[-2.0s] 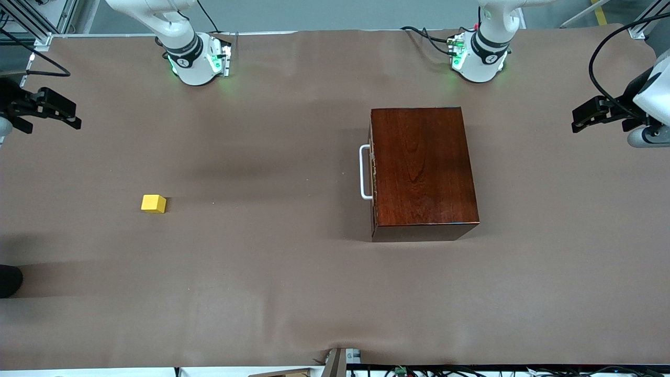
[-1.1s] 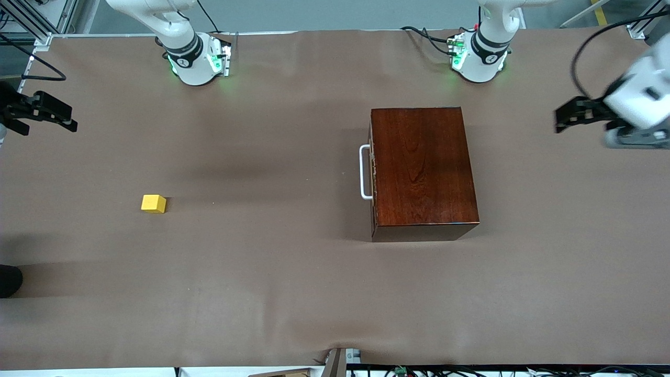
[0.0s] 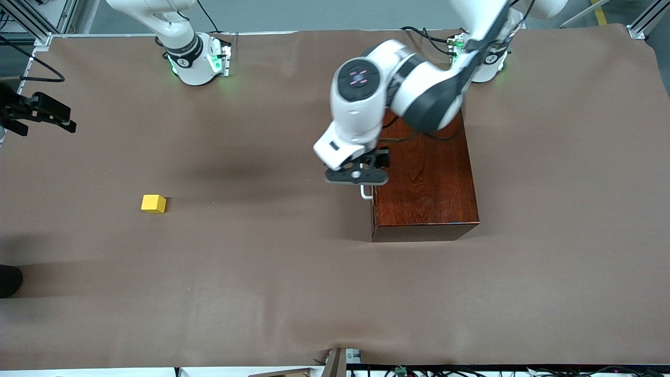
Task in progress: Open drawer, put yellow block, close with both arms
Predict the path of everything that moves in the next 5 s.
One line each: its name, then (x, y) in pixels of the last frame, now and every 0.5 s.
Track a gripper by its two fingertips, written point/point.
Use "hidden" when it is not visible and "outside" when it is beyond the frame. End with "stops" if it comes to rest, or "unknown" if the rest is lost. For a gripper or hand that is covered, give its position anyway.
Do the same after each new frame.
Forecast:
wooden drawer with white handle: (415, 173) (415, 173) (415, 173) (412, 173) (406, 173) (392, 173) (388, 173) (382, 173) (375, 173) stops
robot's left gripper: (338, 169)/(373, 170) (331, 176)/(361, 176) (338, 181)/(367, 179) (332, 187)/(361, 183) (322, 190)/(351, 184) (308, 191)/(337, 184) (305, 193)/(333, 184) (301, 194)/(328, 183) (294, 194)/(321, 183) (291, 193)/(318, 181) (276, 168)/(304, 156)
robot's right gripper: (28, 131)/(73, 128) (22, 134)/(66, 132) (22, 136)/(66, 135) (29, 146)/(72, 144) (38, 159)/(79, 158) (63, 184)/(101, 182) (91, 206)/(124, 205) (105, 212)/(135, 212) (116, 211)/(145, 212) (125, 209)/(152, 210) (134, 207)/(156, 207)

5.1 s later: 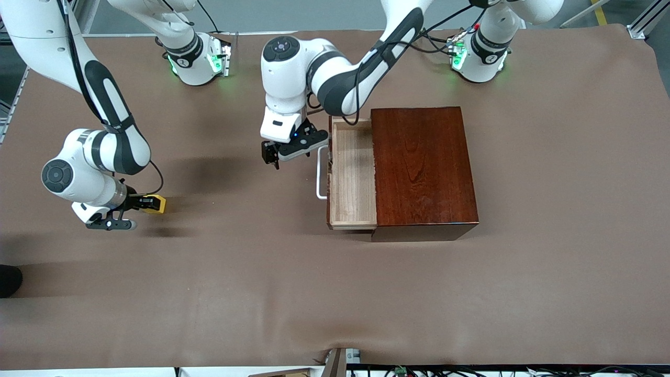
yellow block: (154, 204) (154, 202) (155, 201) (162, 195) (182, 187) (228, 176) (269, 159) (303, 155) (327, 156) (342, 156) (351, 156)
robot's left gripper: (277, 167)/(305, 155) (331, 152)/(365, 137) (419, 145)/(458, 131) (499, 130)/(542, 121) (558, 122)/(604, 115) (561, 122)/(608, 114) (568, 125)/(616, 118) (555, 124)/(601, 121) stops
robot's right gripper: (136, 207)/(156, 207) (139, 207)/(154, 207) (140, 205)/(156, 205) (146, 198)/(163, 199) (160, 191)/(177, 195) (212, 176)/(228, 185) (255, 156)/(269, 169) (297, 144)/(304, 161) (319, 150)/(323, 168) (335, 147)/(337, 165) (345, 149)/(347, 166)

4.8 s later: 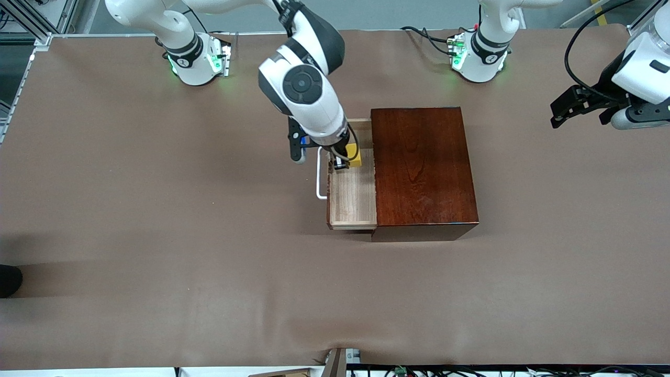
robot's left gripper: (554, 125)/(599, 121) (555, 125)/(600, 121) (556, 125)/(601, 121) (553, 124)/(598, 121) (492, 131)/(534, 127) (388, 146)/(424, 136) (308, 166)/(335, 147) (281, 179)/(301, 158) (290, 189)/(306, 167) (295, 193)/(309, 171) (299, 195)/(313, 172)
robot's right gripper: (343, 146)/(345, 164) (345, 151)/(347, 168) (348, 153)/(350, 170) (338, 150)/(341, 180) (307, 162)/(311, 197) (250, 160)/(262, 195) (179, 156)/(198, 188) (119, 141)/(146, 166) (63, 133)/(100, 143) (38, 136)/(81, 135) (36, 131)/(79, 127)

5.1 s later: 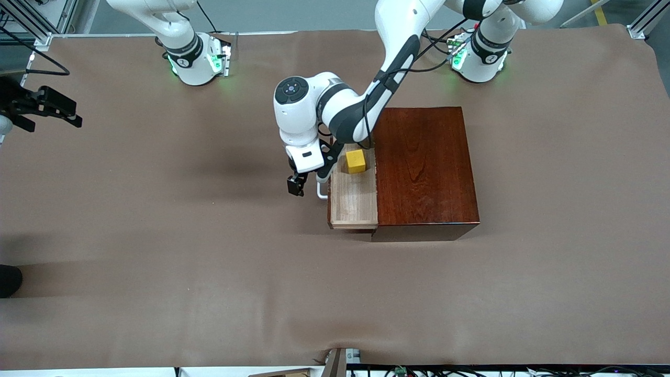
yellow block: (356, 161) (370, 161) (380, 161) hidden hidden hidden hidden hidden hidden hidden hidden
wooden drawer with white handle: (373, 173) (389, 173) (399, 173) (411, 173) stops
robot's left gripper: (300, 194)/(313, 171) (316, 195)/(328, 171) (329, 194)/(340, 168) (342, 192)/(352, 166) (346, 191)/(355, 164) (334, 189)/(347, 162) (357, 177)/(382, 151) (424, 156)/(458, 137) (526, 144)/(567, 133) (560, 143)/(605, 136) (555, 143)/(600, 137)
robot's right gripper: (36, 128)/(79, 123) (29, 128)/(74, 124) (26, 128)/(72, 124) (20, 131)/(67, 127) stops

